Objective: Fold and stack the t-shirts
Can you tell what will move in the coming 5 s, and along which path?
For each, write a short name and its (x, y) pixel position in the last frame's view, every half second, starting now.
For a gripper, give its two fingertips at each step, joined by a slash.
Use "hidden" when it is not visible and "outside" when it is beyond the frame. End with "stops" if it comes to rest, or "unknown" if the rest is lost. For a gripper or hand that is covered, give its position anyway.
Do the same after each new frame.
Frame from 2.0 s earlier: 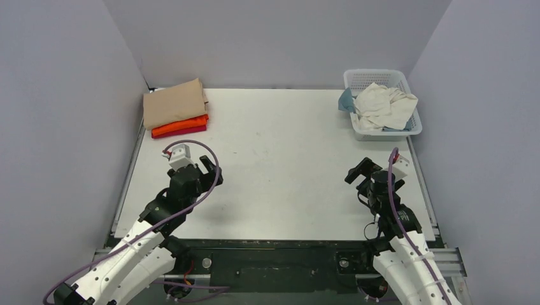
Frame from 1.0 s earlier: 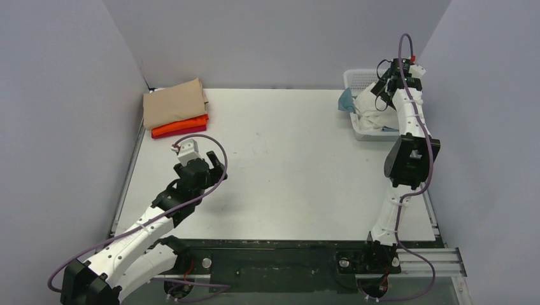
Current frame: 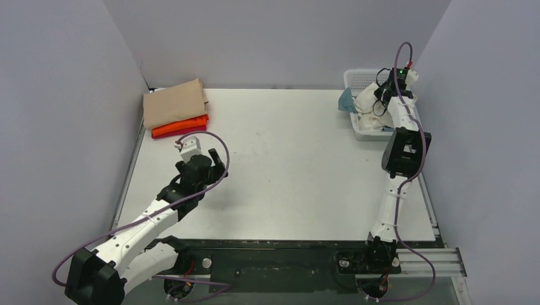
cream t-shirt: (384, 106) (367, 84) (348, 58) (313, 111) (280, 172) (300, 183) (300, 183) (300, 183) (301, 182) (302, 182) (305, 185)
robot's left gripper: (201, 171)/(222, 163) (199, 168)/(220, 159) (192, 171)/(212, 161) (190, 176)/(208, 165) (183, 184)/(200, 170) (188, 188)/(207, 174) (177, 200)/(191, 182) (178, 204)/(191, 185) (177, 205)/(190, 185) (177, 205)/(190, 185) (191, 197)/(205, 181)
robot's right gripper: (379, 93)/(379, 93) (383, 41)/(383, 41) outside outside (335, 114)/(335, 114) (335, 151)/(359, 156) (232, 190)/(244, 174) (236, 205)/(243, 189) (237, 201)/(241, 193) (238, 193)/(238, 193) (289, 136)/(289, 136)

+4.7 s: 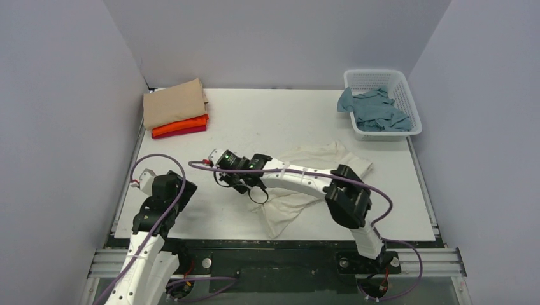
cream t-shirt: (302, 182) (306, 187) (309, 192) (310, 192) (301, 175) (281, 151) (277, 143) (272, 102) (271, 95) (277, 156) (278, 160)
robot's left gripper: (179, 203)/(193, 184) (202, 195)/(217, 182) (226, 199)/(245, 192) (250, 186)/(261, 184) (236, 148)/(236, 148) (168, 104)/(168, 104) (170, 79)/(170, 79) (181, 26)/(181, 26) (186, 87)/(186, 87) (197, 170)/(216, 161) (211, 169)/(232, 160)
robot's right gripper: (239, 183)/(239, 183) (343, 134)/(343, 134) (388, 172)/(388, 172) (383, 176)/(383, 176) (392, 156)/(392, 156) (418, 119)/(418, 119) (419, 83)/(419, 83) (400, 23)/(400, 23) (382, 102)/(382, 102) (358, 188)/(365, 192) (354, 170)/(376, 180)

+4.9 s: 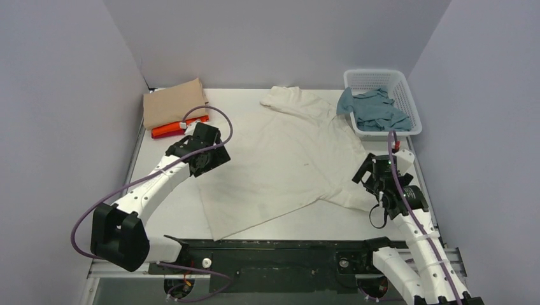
cream t-shirt: (278, 160) (278, 160) (278, 160) (278, 161) (278, 163) (275, 173) (272, 182) stops
robot's left gripper: (205, 169)/(225, 159) (223, 179)/(243, 170) (220, 181)/(239, 172) (216, 179)/(235, 170) (214, 180)/(234, 171) (204, 187)/(223, 176) (190, 169)/(209, 157) (198, 142)/(216, 132) (200, 135)/(217, 127) (205, 130)/(223, 122) (200, 121)/(220, 114)
robot's right gripper: (359, 175)/(381, 187) (327, 174)/(347, 181) (317, 196)/(337, 201) (305, 217)/(327, 214) (309, 155)/(330, 158) (308, 187)/(329, 190) (285, 179)/(307, 179) (299, 111)/(318, 116) (300, 110)/(316, 119) (318, 110)/(334, 118) (311, 103)/(332, 108)

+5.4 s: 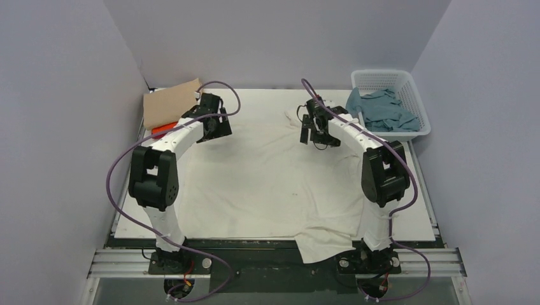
cream t-shirt: (272, 181) (273, 176) (274, 167) (275, 162) (275, 162) (275, 162) (275, 162) (275, 163) (276, 172) (278, 176) (277, 167)
robot's left gripper: (205, 138)/(225, 133) (213, 142)/(233, 137) (217, 124)/(236, 119) (219, 121)/(237, 117) (179, 168)/(199, 153) (177, 209)/(190, 191) (185, 195)/(185, 195) (184, 196)/(184, 196) (180, 212)/(180, 212) (182, 213)/(182, 213) (185, 191)/(185, 191)
robot's right gripper: (308, 142)/(329, 144) (317, 149)/(337, 154) (318, 130)/(336, 136) (316, 124)/(335, 129) (305, 181)/(328, 179) (301, 236)/(320, 229) (307, 243)/(324, 237) (318, 241)/(318, 241) (323, 255)/(323, 255) (325, 244)/(325, 244) (331, 202)/(331, 202)

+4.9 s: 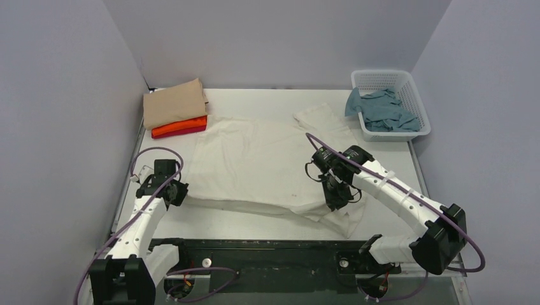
cream t-shirt: (278, 168) (277, 164) (275, 162) (274, 161) (274, 161) (274, 161) (274, 159) (275, 159) (280, 169) (281, 179) (281, 180)
robot's left gripper: (184, 194)/(184, 194) (189, 178)/(189, 178) (190, 173)/(190, 173) (180, 169)/(192, 153) (194, 162)/(211, 148) (202, 181)/(221, 169) (198, 180)/(217, 168) (199, 178)/(218, 167) (201, 198)/(219, 185) (201, 224)/(219, 208) (196, 150)/(215, 136)
robot's right gripper: (331, 209)/(331, 209) (332, 183)/(332, 183) (331, 168)/(331, 168) (314, 149)/(331, 135) (310, 167)/(332, 170) (292, 167)/(312, 173) (276, 135)/(295, 140) (312, 179)/(333, 182) (325, 201)/(347, 205) (331, 212)/(354, 217) (322, 129)/(347, 132)

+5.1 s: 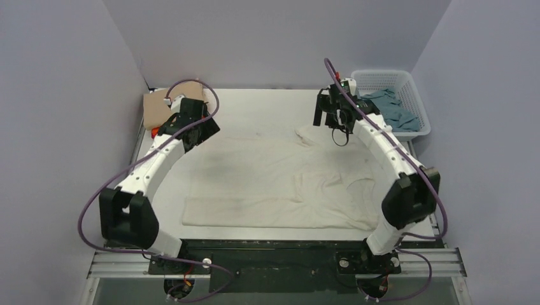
cream t-shirt: (281, 180) (281, 180) (281, 180) (281, 180) (281, 180) (281, 185) (280, 192) stops
robot's left gripper: (194, 142)/(213, 129) (196, 131)/(212, 123) (200, 136)/(212, 131) (206, 134)/(206, 134) (209, 135)/(209, 135) (204, 148)/(204, 148) (196, 163)/(196, 163) (190, 164)/(190, 164) (184, 189)/(196, 178) (183, 180)/(198, 164) (207, 179)/(225, 168)
robot's right gripper: (320, 122)/(344, 124) (312, 109)/(332, 111) (313, 121)/(331, 124) (319, 126)/(323, 127) (322, 131)/(322, 131) (324, 143)/(324, 143) (333, 161)/(333, 161) (336, 166)/(336, 166) (333, 192)/(341, 193) (328, 196)/(352, 202) (309, 176)/(331, 181)

